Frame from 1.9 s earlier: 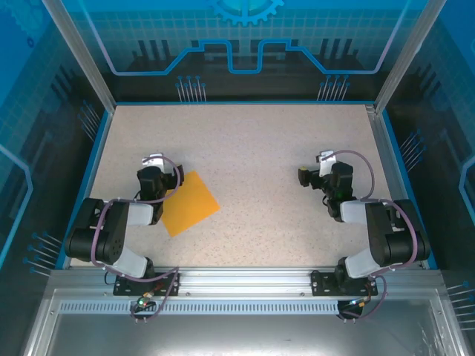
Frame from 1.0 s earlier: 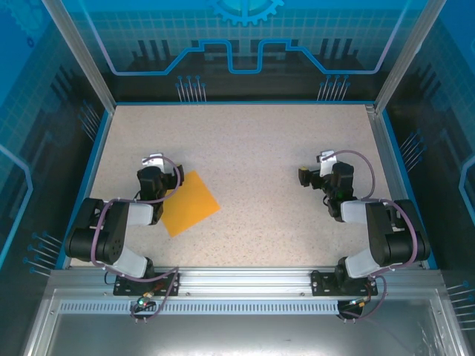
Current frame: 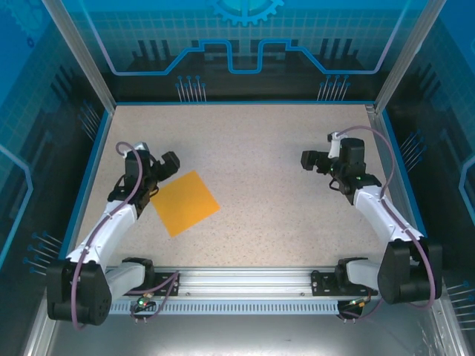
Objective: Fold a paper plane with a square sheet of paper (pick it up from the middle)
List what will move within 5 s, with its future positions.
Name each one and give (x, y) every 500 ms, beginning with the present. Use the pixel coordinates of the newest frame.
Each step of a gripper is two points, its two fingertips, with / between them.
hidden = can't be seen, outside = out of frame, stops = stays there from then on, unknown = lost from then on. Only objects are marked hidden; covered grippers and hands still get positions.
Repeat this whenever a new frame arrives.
orange square paper sheet: (184, 202) (184, 202) (184, 202) (206, 192) (212, 193) (214, 193) (229, 193) (257, 191) stops
robot's left gripper: (149, 170)/(171, 157) (172, 191)/(190, 177) (190, 188)/(208, 174) (219, 185)/(238, 174) (210, 171)/(229, 158) (160, 185)/(179, 168) (173, 186)/(190, 171) (192, 190)/(211, 179) (185, 183)/(205, 173) (184, 184)/(204, 174) (189, 187)/(209, 177)
robot's right gripper: (306, 155)/(330, 157) (273, 182)/(293, 183) (269, 186)/(290, 188) (271, 193)/(292, 197) (241, 196)/(259, 197) (212, 194)/(228, 195) (234, 200)/(250, 199) (258, 193)/(274, 192) (239, 195)/(256, 194) (241, 198)/(257, 196) (243, 201)/(261, 197)

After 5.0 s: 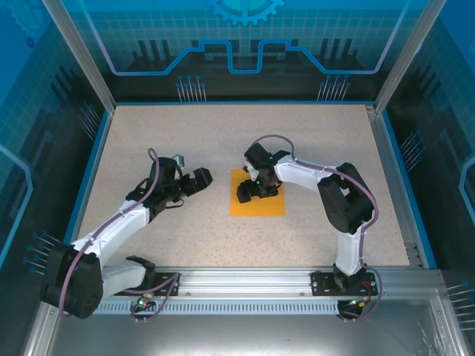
robot's left gripper: (189, 187)/(209, 177) (198, 188)/(217, 178) stops
robot's right gripper: (243, 200)/(261, 196) (247, 186)/(272, 185) (246, 189)/(271, 188) (245, 192)/(270, 191) (245, 193)/(269, 192) (245, 193)/(269, 192) (246, 193)/(268, 192) (247, 193)/(268, 192) (249, 193)/(264, 192) (253, 194)/(259, 193) (247, 189)/(253, 190)

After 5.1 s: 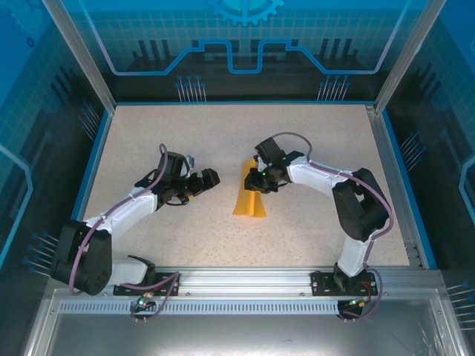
orange square paper sheet: (252, 188) (237, 183) (245, 194) (252, 195) (253, 198) (258, 200) (251, 195) stops
robot's left gripper: (199, 191)/(217, 181) (201, 190)/(218, 179) (210, 194)/(225, 182) (215, 194)/(229, 183) (228, 197)/(242, 188) (233, 200)/(248, 192) (231, 199)/(246, 190) (216, 187)/(234, 178) stops
robot's right gripper: (247, 189)/(252, 190) (238, 182)/(242, 185) (245, 193)/(251, 196) (251, 194)/(262, 198) (255, 198)/(267, 202) (260, 199)/(270, 204) (255, 194)/(263, 198) (243, 188)/(248, 191) (249, 194)/(257, 199) (251, 195)/(261, 200) (251, 196)/(262, 200)

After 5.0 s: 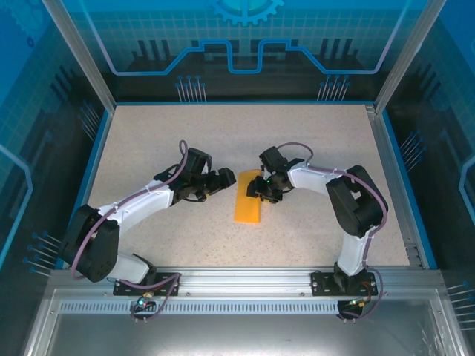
robot's left gripper: (215, 190)/(233, 181) (215, 190)/(233, 181) (222, 191)/(230, 187) (236, 193)/(237, 192) (242, 197)/(242, 197) stops
robot's right gripper: (251, 196)/(262, 200) (251, 197)/(262, 200) (252, 197)/(262, 200) (252, 197)/(263, 200) (252, 197)/(263, 200) (252, 197)/(263, 200) (251, 196)/(262, 200) (257, 182)/(259, 182) (253, 194)/(253, 194) (260, 203)/(260, 203) (259, 203)/(259, 203)

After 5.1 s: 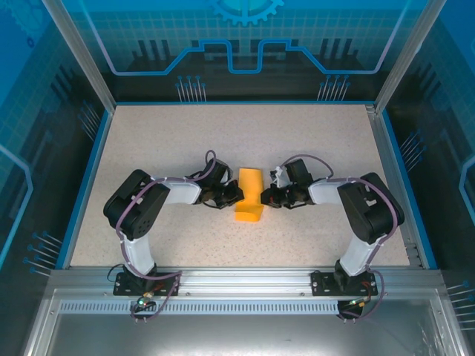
robot's right gripper: (259, 202)/(259, 202) (257, 208)/(257, 208) (257, 208)/(257, 208) (258, 214)/(258, 214) (257, 214)/(257, 214) (258, 220)/(258, 220) (259, 223)/(259, 223) (261, 201)/(261, 201) (258, 186)/(258, 186) (260, 190)/(260, 190) (260, 189)/(260, 189)

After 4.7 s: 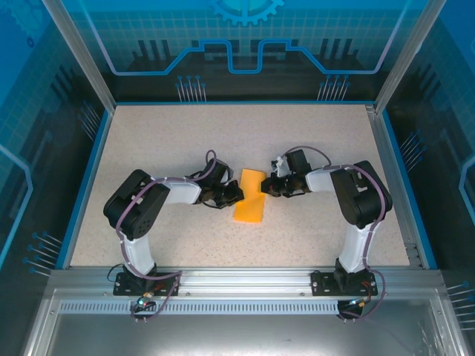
robot's left gripper: (243, 200)/(243, 200) (243, 200)/(243, 200) (243, 200)/(243, 200) (243, 200)/(243, 200) (243, 200)/(243, 200) (243, 200)/(244, 200) (243, 200)/(244, 200) (251, 181)/(253, 180) (250, 194)/(250, 194) stops
robot's right gripper: (260, 191)/(260, 191) (262, 182)/(262, 182) (263, 184)/(263, 184) (260, 173)/(260, 173) (263, 179)/(263, 179) (264, 177)/(264, 177) (265, 178)/(265, 178) (265, 178)/(265, 178) (264, 178)/(264, 178) (262, 171)/(262, 171) (264, 180)/(264, 180)

